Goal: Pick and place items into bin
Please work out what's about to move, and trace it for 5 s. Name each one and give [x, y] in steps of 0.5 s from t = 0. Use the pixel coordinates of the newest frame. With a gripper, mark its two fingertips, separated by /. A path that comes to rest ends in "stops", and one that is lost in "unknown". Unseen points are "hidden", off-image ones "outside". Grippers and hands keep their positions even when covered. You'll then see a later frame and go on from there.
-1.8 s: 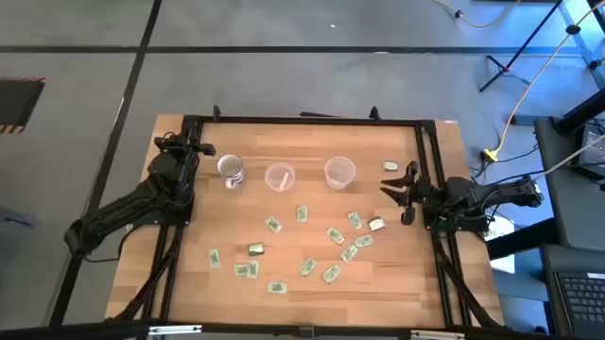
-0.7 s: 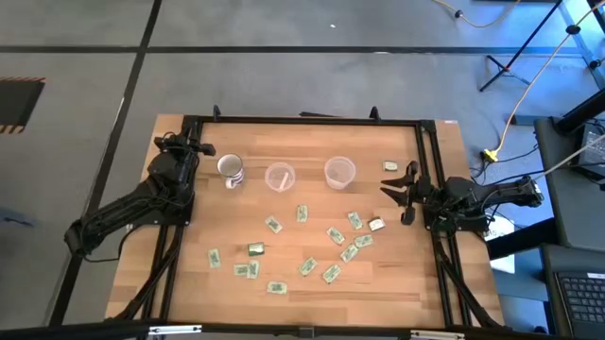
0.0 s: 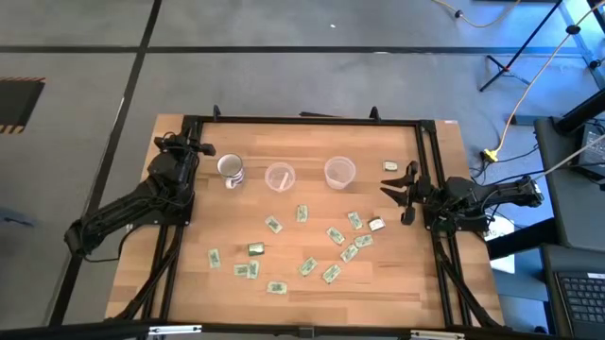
robot's right gripper: [380, 189]/[381, 182] [380, 189]/[381, 182] [380, 189]/[381, 182] [380, 189]/[381, 182] [380, 189]/[381, 182] [380, 189]/[381, 182] [380, 187]/[381, 181] [383, 175]/[386, 170] [388, 170]/[392, 166] [390, 167]/[395, 164] [384, 168]/[388, 165]

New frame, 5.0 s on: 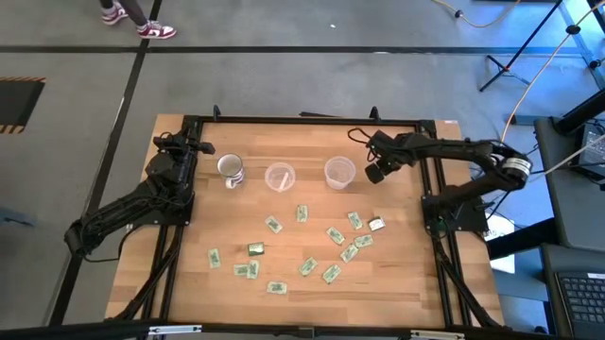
silver foil packet: hidden hidden hidden hidden hidden hidden [350, 163] [337, 176] [331, 185] [324, 195] [323, 198]
robot's left gripper: [191, 122]/[194, 122] [191, 122]/[194, 122] [191, 122]/[194, 122] [191, 122]/[194, 123] [191, 122]/[194, 123] [191, 122]/[195, 123] [230, 145]/[231, 148] [239, 159]/[239, 162] [273, 168]/[272, 171] [315, 190]/[311, 199] [323, 192]/[318, 202]
robot's right gripper: [384, 168]/[388, 165] [385, 170]/[389, 167] [386, 169]/[388, 168] [387, 168]/[388, 168] [378, 155]/[378, 154] [366, 152]/[366, 152] [346, 169]/[346, 169] [338, 179]/[338, 179] [324, 190]/[323, 190] [324, 198]/[324, 198] [325, 205]/[325, 205]

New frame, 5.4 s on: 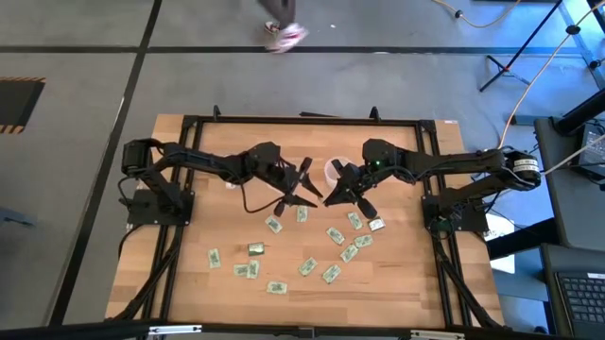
silver foil packet: [323, 200] [322, 200] [321, 200] [321, 201] [314, 195] [301, 181] [292, 177] [283, 177] [282, 178] stops
robot's left gripper: [322, 199]/[318, 207] [321, 202]/[320, 204] [320, 202]/[320, 202] [319, 202]/[319, 202] [319, 201]/[319, 201] [306, 180]/[306, 180] [279, 165]/[279, 165] [278, 177]/[278, 177] [279, 176]/[279, 178] [282, 174]/[282, 176] [287, 164]/[288, 166]
robot's right gripper: [325, 205]/[325, 204] [325, 204]/[324, 204] [325, 204]/[325, 203] [324, 202]/[324, 202] [327, 204]/[324, 197] [339, 197]/[337, 189] [341, 195]/[341, 188] [341, 195]/[340, 188] [352, 203]/[353, 196] [377, 203]/[382, 199] [379, 217]/[383, 212]

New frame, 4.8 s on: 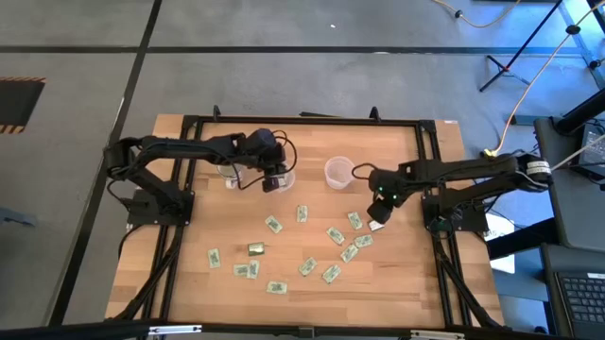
silver foil packet: [376, 224] [376, 224] [376, 224] hidden [367, 214] [354, 201] [333, 185] [327, 183] [327, 182] [327, 183] [315, 179]
robot's left gripper: [286, 168]/[286, 170] [289, 163]/[289, 165] [289, 163]/[289, 165] [289, 163]/[289, 165] [289, 163]/[289, 165] [297, 163]/[297, 166] [311, 177]/[310, 187] [326, 178]/[324, 188] [327, 178]/[326, 183] [326, 184]/[326, 184] [316, 184]/[316, 184]
robot's right gripper: [378, 212]/[382, 207] [379, 218]/[384, 214] [379, 220]/[383, 216] [383, 217]/[384, 217] [375, 214]/[375, 214] [355, 200]/[355, 200] [337, 185]/[337, 185] [331, 181]/[331, 181] [332, 182]/[332, 182] [332, 184]/[332, 181] [341, 191]/[342, 178]

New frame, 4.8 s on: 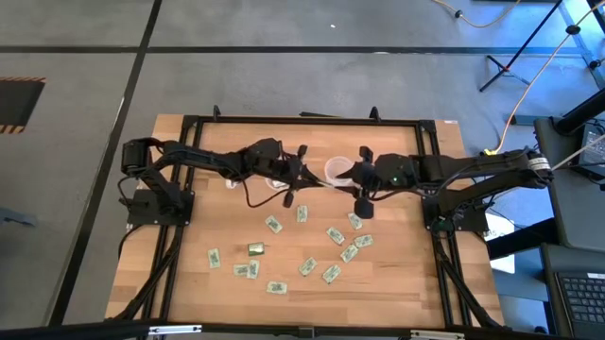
silver foil packet: [327, 184] [297, 170] hidden hidden hidden [278, 182] stops
light green sachet: [354, 220] [354, 220] [354, 220] [354, 220] [354, 220] [354, 220] [354, 220] [354, 220] [354, 219] [349, 212] [340, 191]
robot's left gripper: [323, 185]/[323, 185] [293, 171]/[293, 172] [277, 167]/[277, 168] [279, 172]/[279, 173] [279, 165]/[278, 170] [292, 161]/[291, 166] [295, 151]/[294, 155] [285, 145]/[285, 149] stops
robot's right gripper: [336, 188]/[337, 178] [350, 195]/[353, 183] [351, 195]/[353, 183] [351, 195]/[353, 183] [351, 196]/[354, 183] [354, 209]/[355, 197] [354, 214]/[356, 203] [353, 214]/[355, 206] [352, 214]/[352, 210] [348, 210]/[348, 210] [336, 173]/[336, 173]

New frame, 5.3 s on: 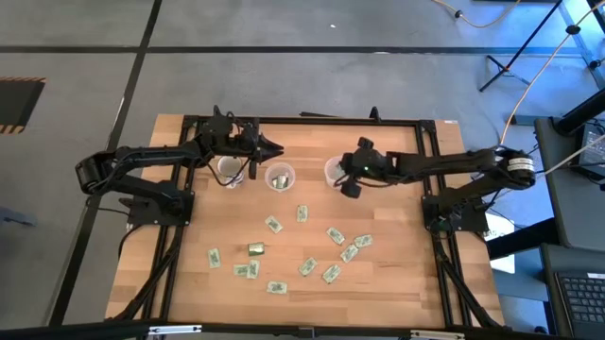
robot's right gripper: [340, 164]/[340, 164] [339, 169]/[340, 168] [343, 170]/[346, 163] [358, 217]/[359, 210] [370, 240]/[371, 235] [371, 241]/[372, 236] [371, 241]/[372, 237] [372, 237]/[372, 237] [366, 203]/[366, 203] [353, 170]/[353, 170] [350, 174]/[350, 174]

